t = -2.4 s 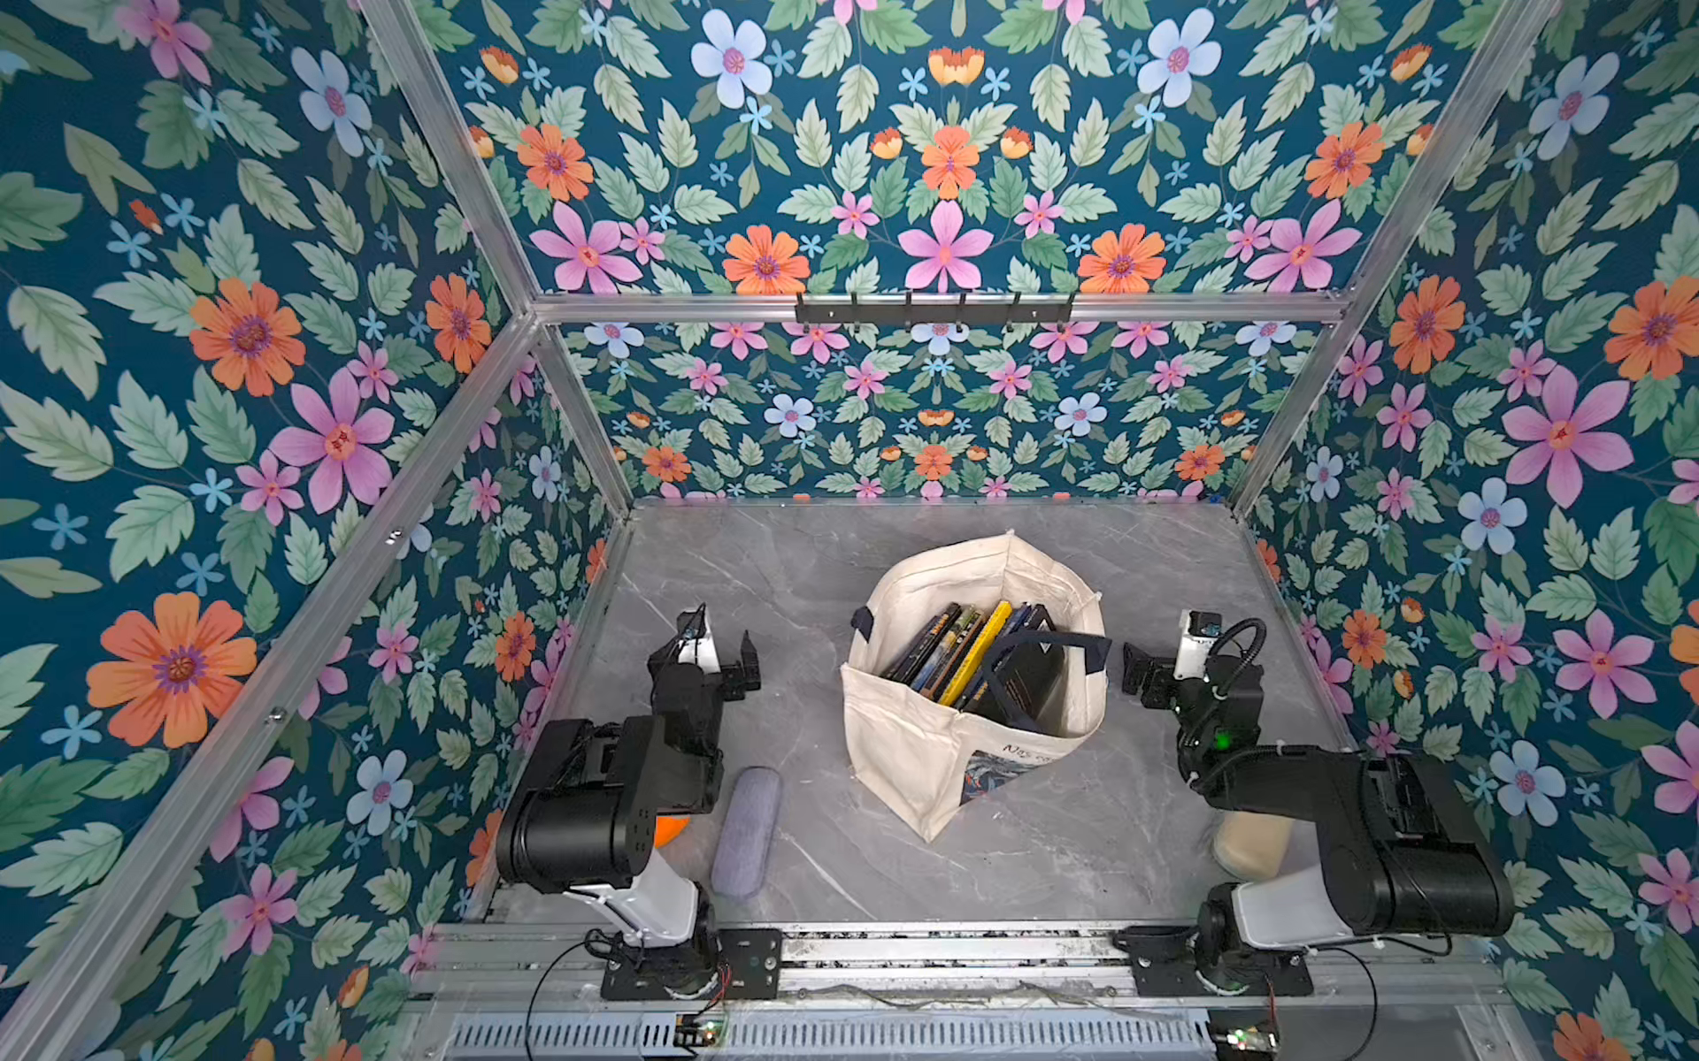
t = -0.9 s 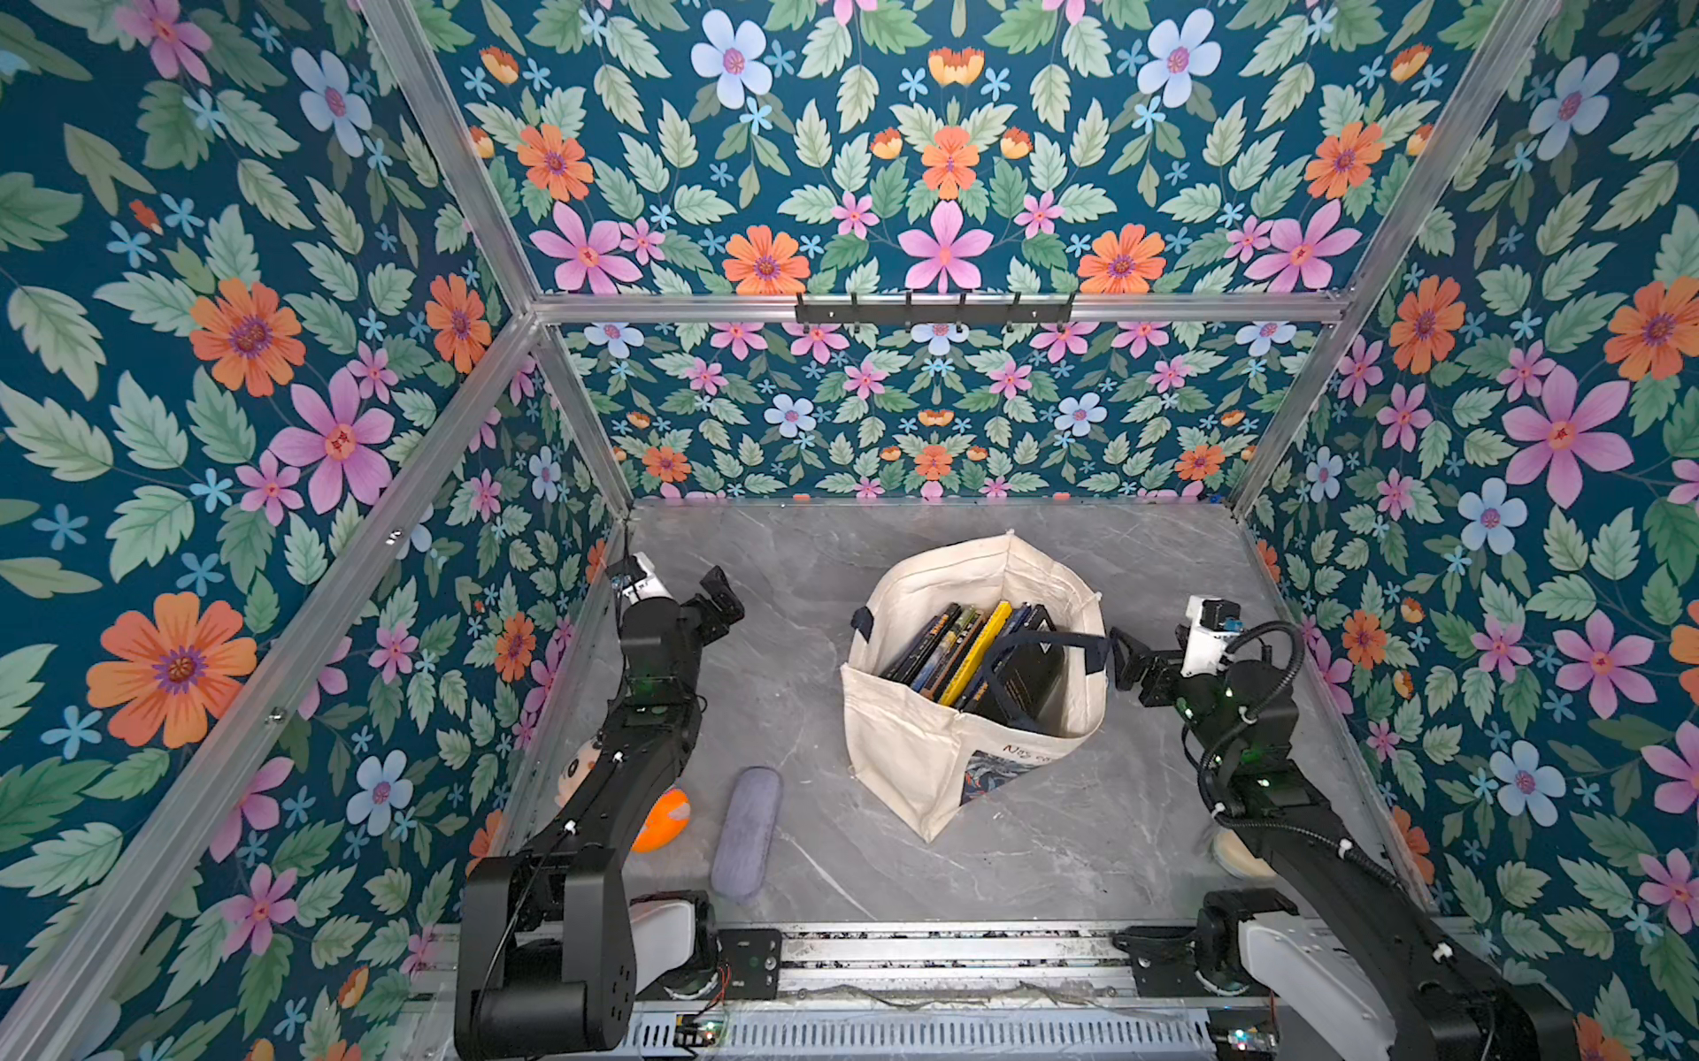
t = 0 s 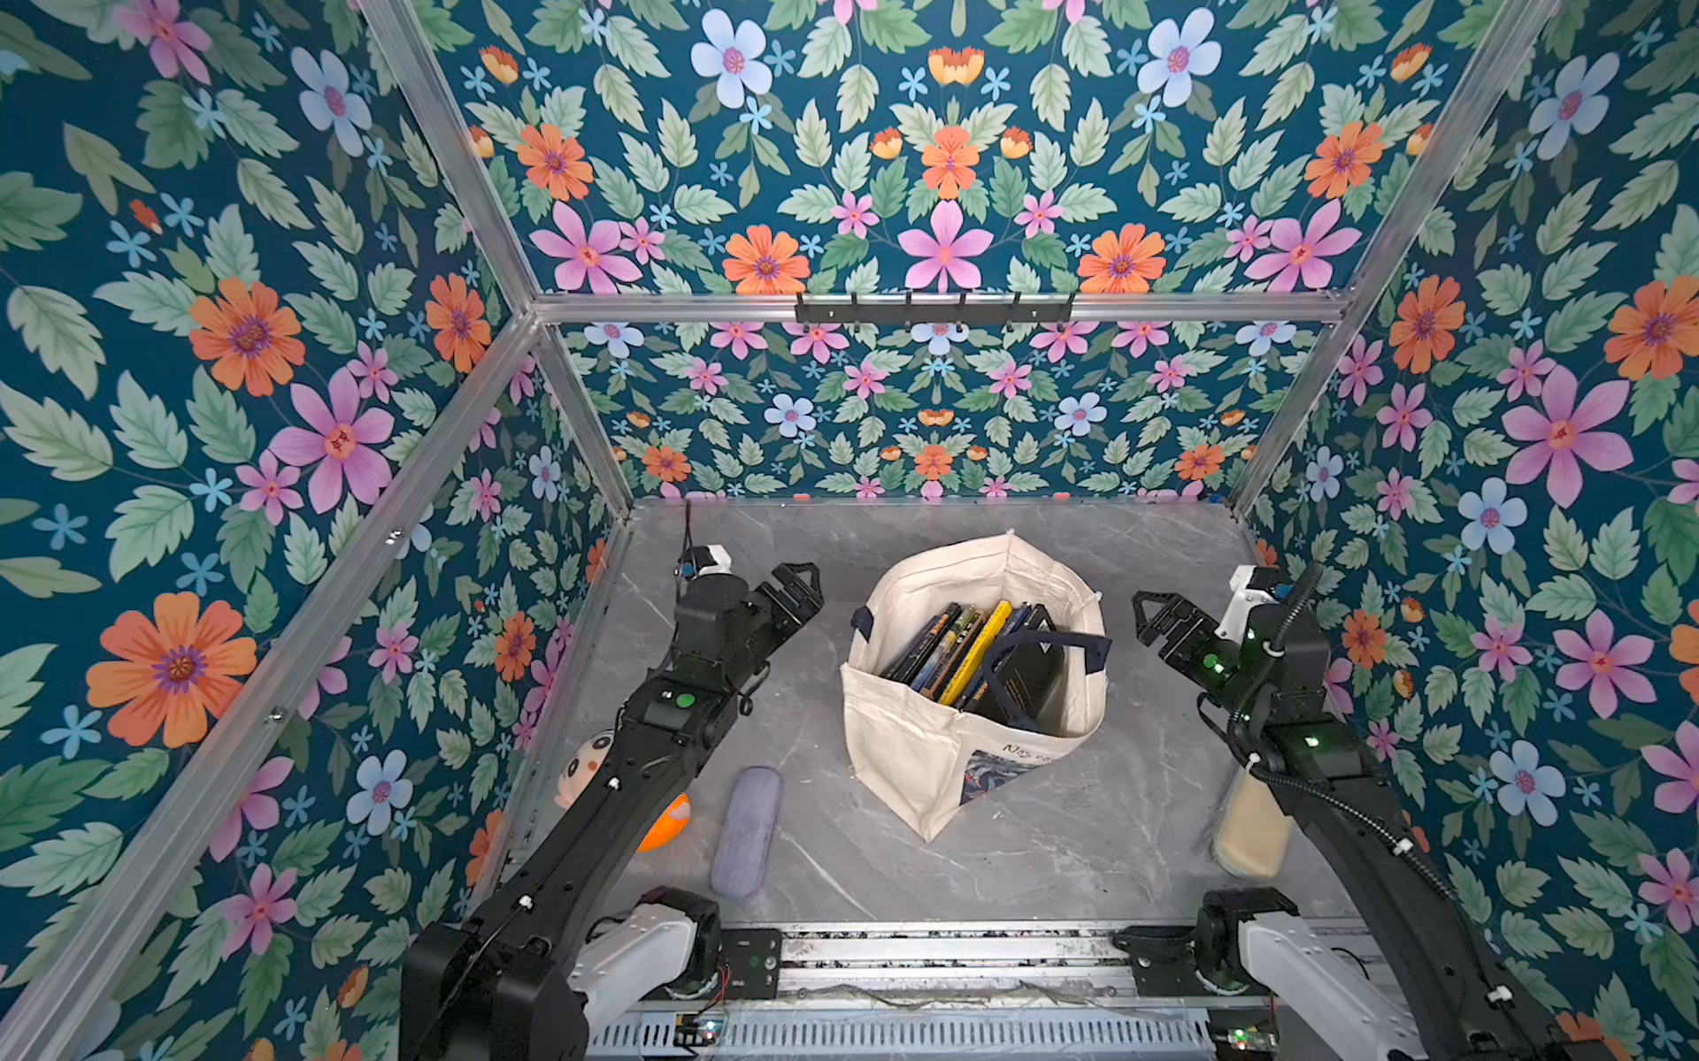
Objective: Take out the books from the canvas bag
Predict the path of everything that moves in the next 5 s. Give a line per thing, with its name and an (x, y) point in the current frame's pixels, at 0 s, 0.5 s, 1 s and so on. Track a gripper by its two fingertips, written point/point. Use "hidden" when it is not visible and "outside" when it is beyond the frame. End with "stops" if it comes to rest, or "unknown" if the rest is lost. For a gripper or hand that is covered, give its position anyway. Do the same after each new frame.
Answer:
cream canvas bag: (972, 682) (972, 682) (974, 682) (976, 682) (974, 682) (971, 681) (964, 676) (956, 660) (954, 639) (952, 617) (956, 607)
black book with orange title: (1025, 676) (1025, 676) (1023, 680) (1023, 683) (1025, 679) (1024, 679) (1017, 677) (1003, 666) (993, 657) (983, 649) (976, 646)
navy book with yellow label: (958, 653) (958, 653) (962, 653) (967, 652) (969, 650) (968, 650) (962, 647) (953, 631) (950, 615) (947, 599) (948, 590)
yellow book: (974, 655) (974, 655) (977, 655) (980, 655) (979, 653) (976, 653) (971, 650) (966, 639) (966, 625) (966, 611) (968, 605)
dark blue book: (998, 663) (998, 663) (1000, 664) (1001, 665) (1001, 663) (1000, 663) (994, 661) (985, 653) (980, 641) (975, 630) (973, 626)
red and black book: (929, 647) (929, 647) (934, 647) (940, 647) (942, 647) (941, 647) (936, 641) (932, 621) (930, 604) (928, 587) (928, 577)
left gripper: (815, 565)/(783, 568) (884, 618)/(863, 603) (924, 646)/(907, 627) (955, 667)/(939, 648) (974, 682)/(958, 659) (969, 669)/(954, 649) (945, 643)/(930, 626) (918, 597)/(908, 586) (900, 599)/(890, 589) (881, 601)/(872, 592) (868, 617)/(860, 610)
right gripper: (1136, 594)/(1142, 637) (1127, 612)/(1133, 648) (1119, 617)/(1122, 649) (1111, 618)/(1112, 647) (1107, 619)/(1109, 648) (1102, 615)/(1104, 645) (1080, 588)/(1082, 618) (1025, 560)/(1025, 576) (1031, 568)/(1031, 583) (1038, 577)/(1038, 591) (1046, 601)/(1045, 614)

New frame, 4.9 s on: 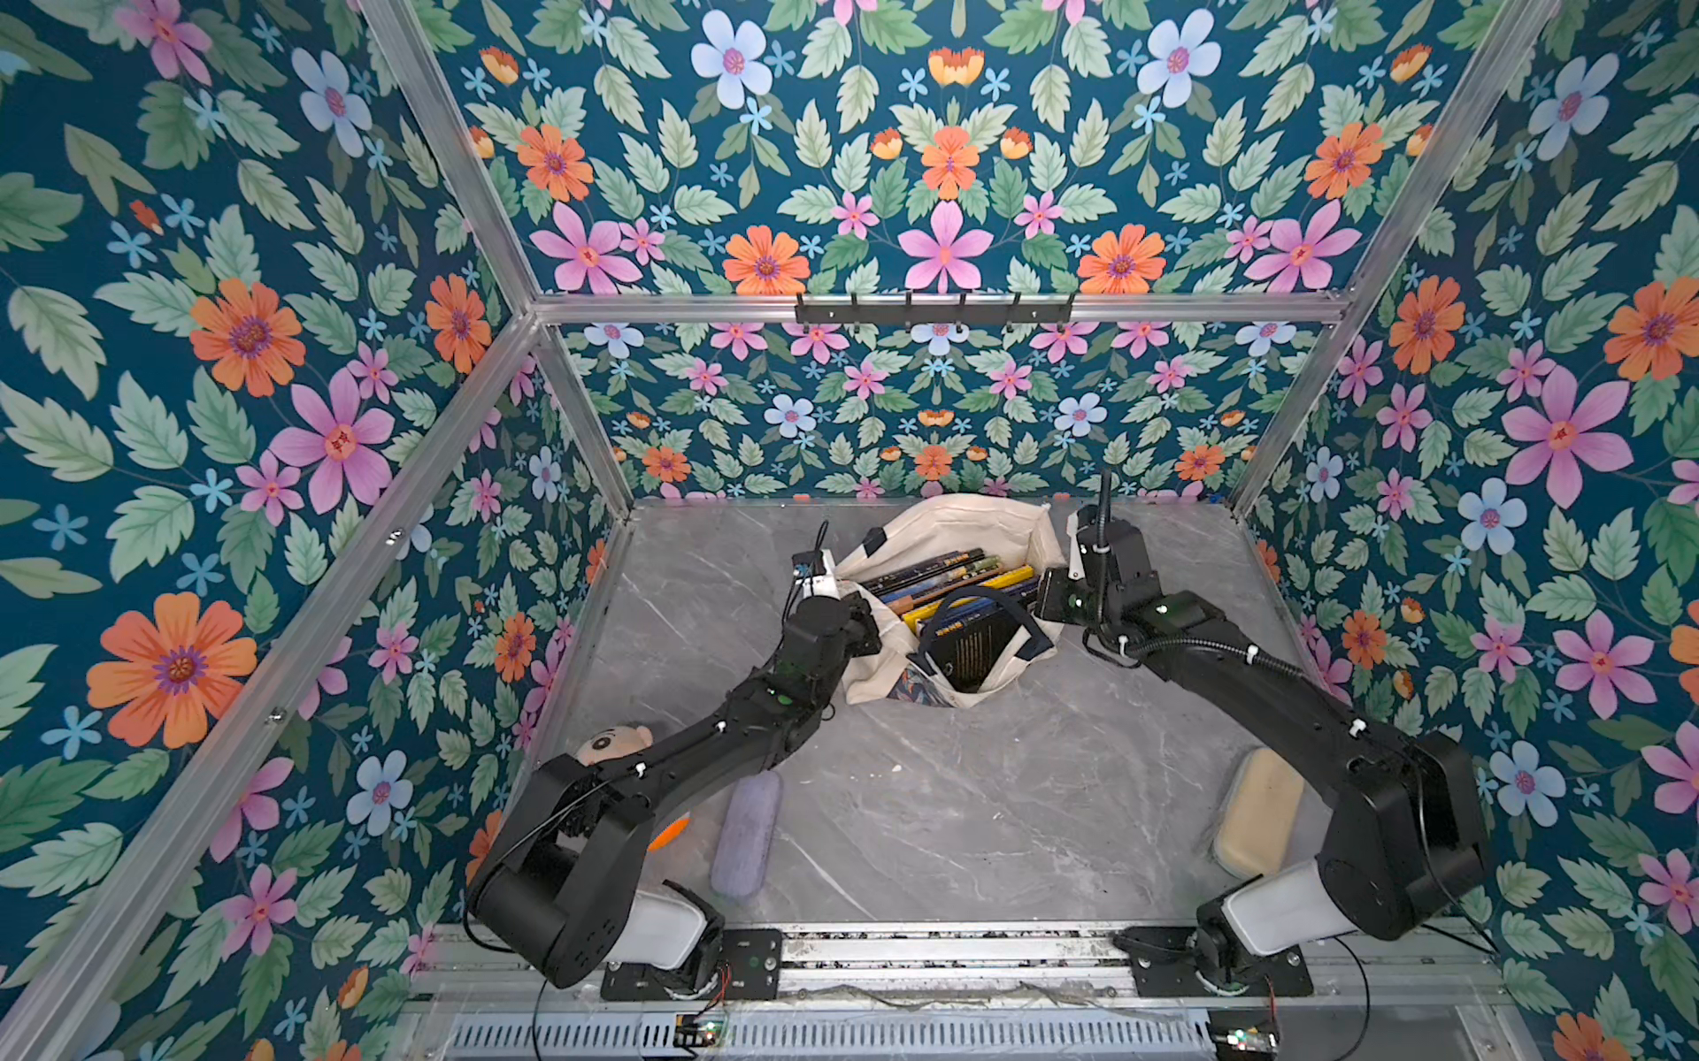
cream canvas bag: (950, 599) (959, 649) (946, 642) (938, 623) stops
black book with orange title: (974, 642) (993, 682) (988, 669) (978, 647) stops
navy book with yellow label: (945, 586) (960, 636) (950, 627) (939, 603) stops
yellow book: (966, 599) (974, 650) (961, 640) (952, 615) stops
dark blue book: (972, 621) (985, 666) (977, 656) (968, 634) stops
red and black book: (926, 573) (943, 622) (937, 613) (927, 588) stops
left gripper: (865, 602)/(857, 594) (880, 669)/(872, 664) (893, 669)/(885, 664) (895, 653)/(887, 647) (890, 653)/(882, 647) (887, 652)/(879, 647) (890, 650)/(882, 645) (893, 650)/(885, 645) (895, 646)/(887, 640) (884, 659)/(876, 654) (878, 667)/(870, 661)
right gripper: (1043, 584)/(1043, 597) (1053, 659)/(1051, 673) (1033, 649)/(1030, 664) (1004, 633)/(1002, 651) (983, 650)/(982, 671) (961, 661)/(961, 684) (946, 664)/(949, 681) (970, 715)/(974, 727) (1053, 772)/(1056, 789) (1038, 748)/(1043, 784) (1015, 699)/(1016, 734)

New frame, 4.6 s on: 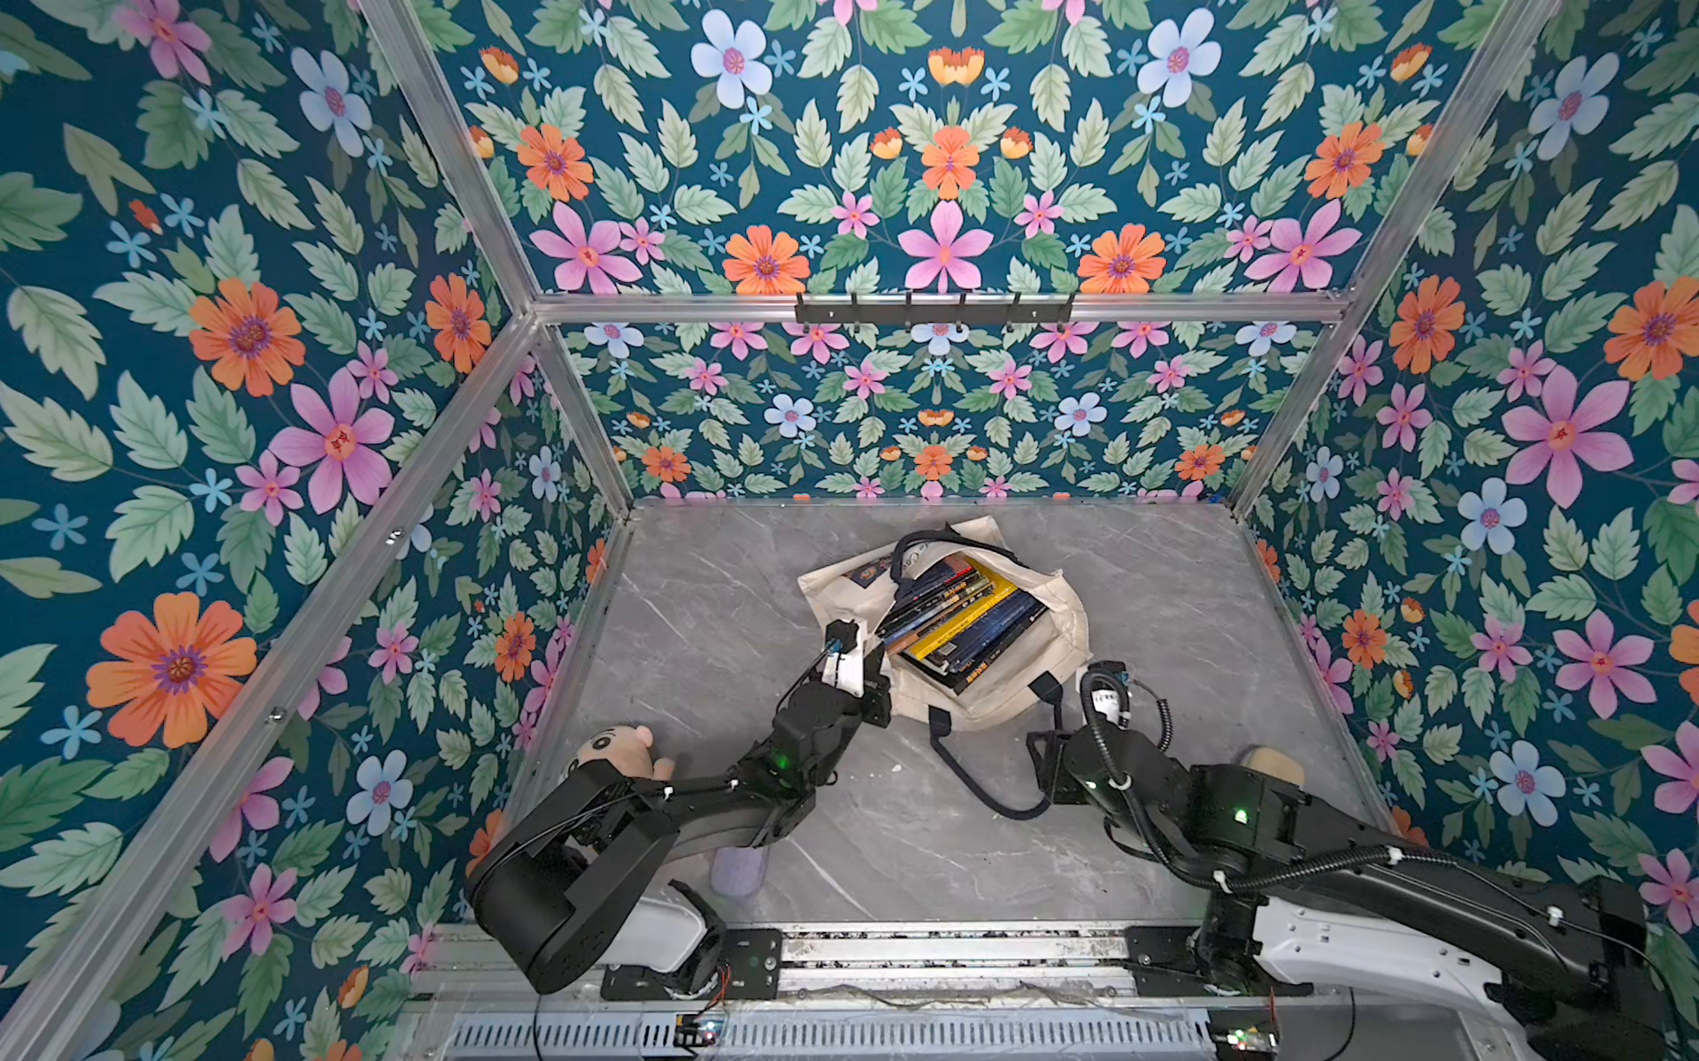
black book with orange title: (990, 647) (984, 650) (979, 653) (975, 655) (983, 655) (994, 655) (1009, 631) (1109, 590) (1155, 601) (1181, 626) (1161, 626)
right gripper: (1030, 740)/(1035, 780) (1011, 688)/(1012, 722) (995, 645)/(992, 674) (993, 634)/(986, 660) (1001, 635)/(994, 657) (1010, 639)/(1005, 655) (1046, 643)/(1041, 657) (1139, 623)/(1134, 637) (1170, 631)/(1164, 644) (1181, 647)/(1176, 660) (1161, 634)/(1157, 648)

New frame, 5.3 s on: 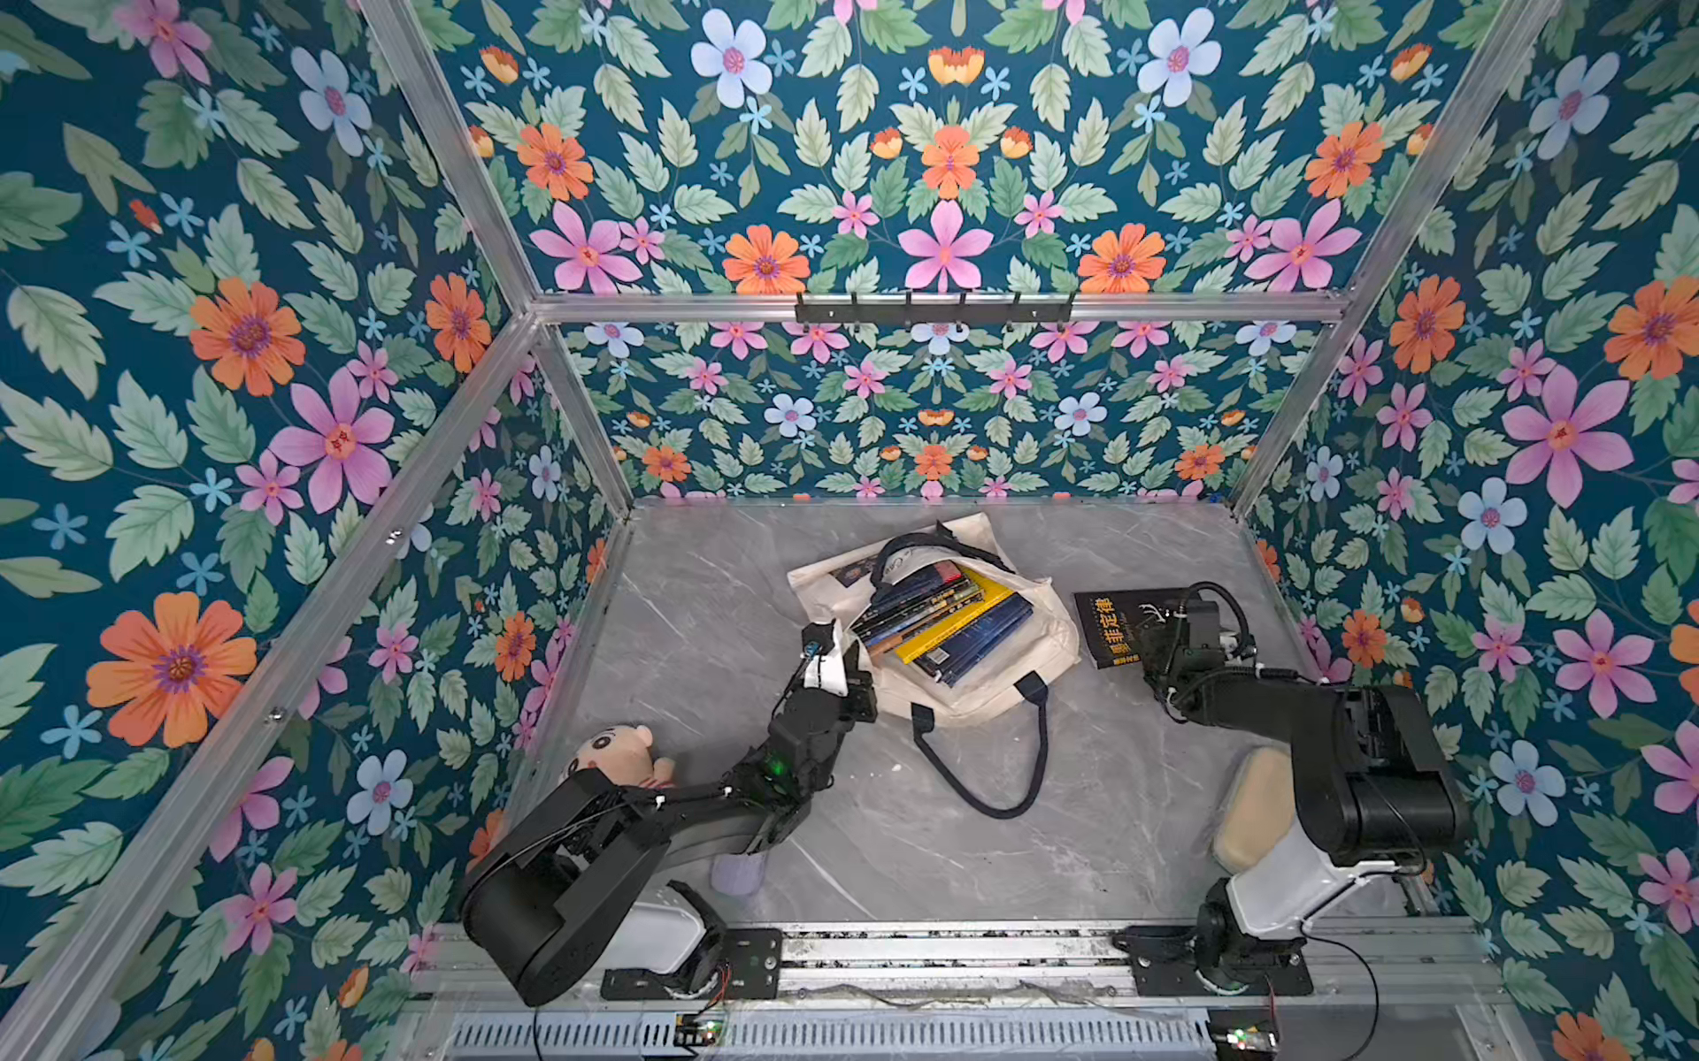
right gripper: (1147, 626)/(1144, 639) (1147, 625)/(1147, 655) (1159, 623)/(1152, 663) (1100, 627)/(1075, 668) (980, 638)/(962, 674) (913, 616)/(902, 649) (901, 604)/(890, 636) (905, 598)/(895, 629) (904, 598)/(895, 622) (905, 599)/(897, 617) (924, 607)/(918, 623)

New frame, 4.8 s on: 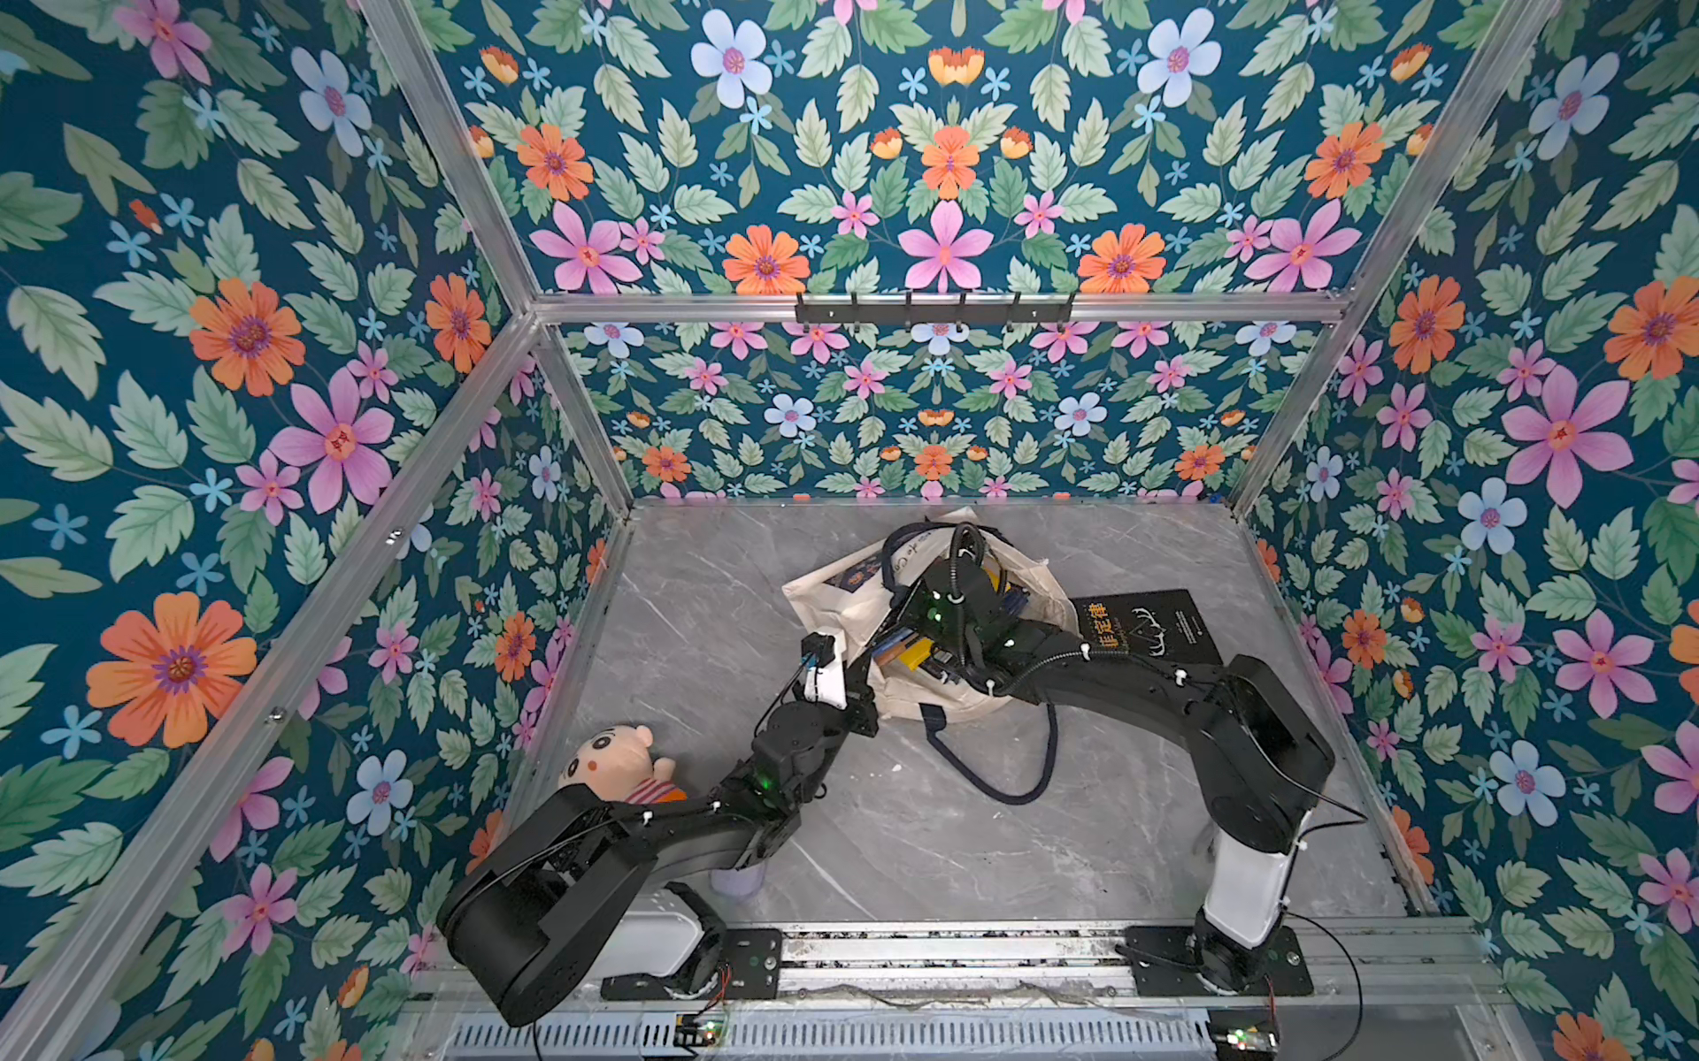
navy book with yellow label: (918, 607) (925, 616) (947, 621) (1023, 590) (1163, 577) (1171, 607) (1147, 629) stops
right gripper: (908, 599)/(900, 615) (943, 615)/(938, 631) (987, 633)/(982, 648) (1063, 612)/(1060, 628) (1178, 616)/(1175, 630) (1192, 631)/(1189, 645) (1168, 642)/(1168, 655) (1165, 639)/(1165, 655) (1163, 639)/(1163, 668) (1179, 637)/(1179, 674) (1155, 629)/(1144, 663)

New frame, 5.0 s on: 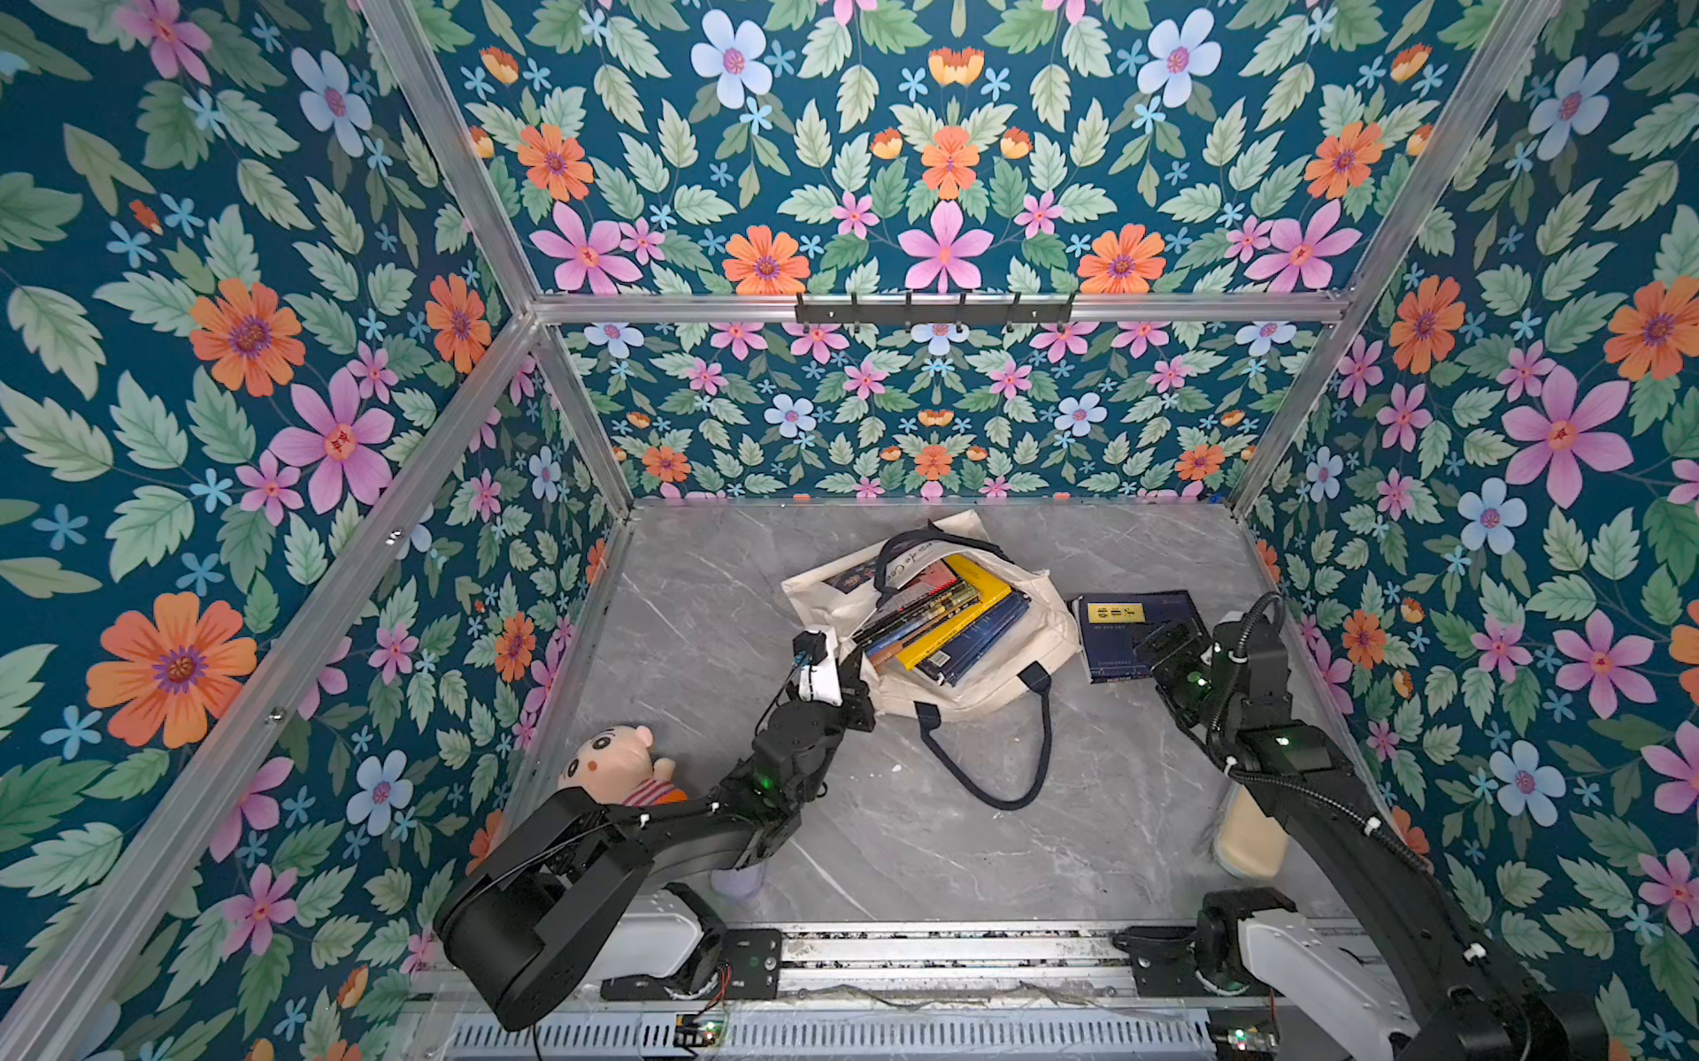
right gripper: (1155, 629)/(1144, 663) (1045, 633)/(1045, 671) (971, 623)/(962, 656) (939, 611)/(930, 643) (919, 599)/(910, 631) (906, 594)/(898, 626) (900, 594)/(892, 626) (897, 597)/(889, 629) (897, 602)/(889, 634) (904, 603)/(895, 637) (929, 618)/(918, 650)

